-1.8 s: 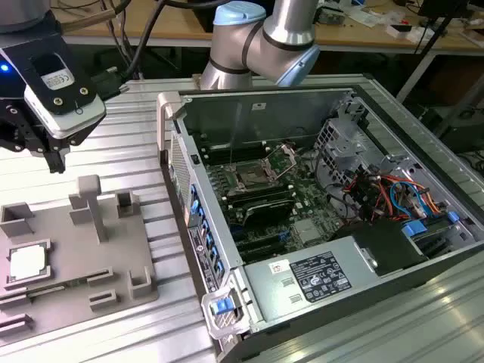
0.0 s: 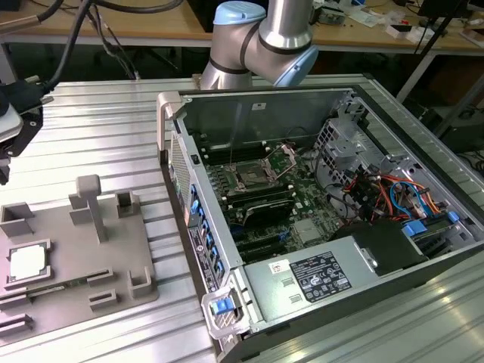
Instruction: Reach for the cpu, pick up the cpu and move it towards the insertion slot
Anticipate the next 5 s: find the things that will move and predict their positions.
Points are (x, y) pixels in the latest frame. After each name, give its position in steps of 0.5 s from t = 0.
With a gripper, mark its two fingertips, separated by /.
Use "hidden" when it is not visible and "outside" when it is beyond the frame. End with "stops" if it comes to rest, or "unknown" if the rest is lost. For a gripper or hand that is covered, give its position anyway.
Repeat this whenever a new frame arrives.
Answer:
gripper: outside outside (2, 183)/outside (15, 185)/outside (17, 190)/outside (16, 195)/outside (17, 200)/outside (17, 205)/outside (17, 208)/outside stops

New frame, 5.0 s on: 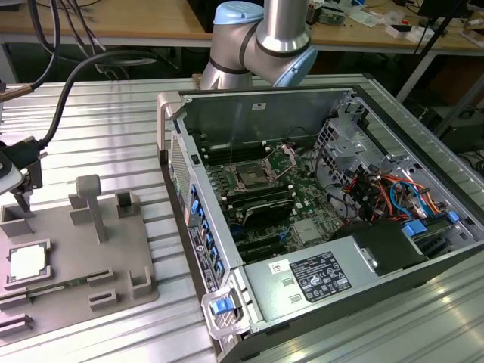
gripper: (19, 210)/outside (21, 215)/outside (24, 219)/outside (27, 225)/outside (29, 234)/outside (29, 234)/outside (29, 234)/outside (30, 235)/outside (32, 238)/outside (34, 244)/outside (34, 245)/outside

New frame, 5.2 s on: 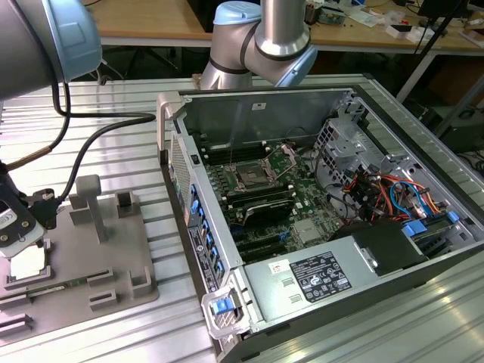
gripper: (34, 245)/outside (34, 245)/outside (35, 247)/outside (37, 252)/outside (40, 254)/outside stops

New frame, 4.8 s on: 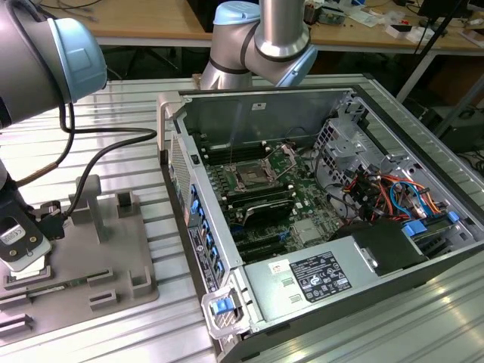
gripper: (42, 253)/outside (43, 253)/outside (44, 255)/outside (47, 255)/outside (47, 256)/outside (48, 258)/outside (45, 259)/(3, 271) (43, 260)/(6, 270) stops

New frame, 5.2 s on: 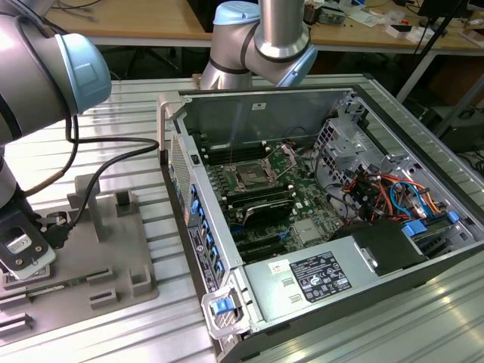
square silver CPU: (26, 262) (25, 259) (23, 257) (22, 255) (21, 254) (20, 252) (19, 251) stops
gripper: (42, 261)/(7, 269) (41, 259)/(6, 267) (39, 256)/(3, 264) (36, 253)/outside (36, 252)/outside (36, 252)/outside (35, 250)/outside (34, 249)/outside stops

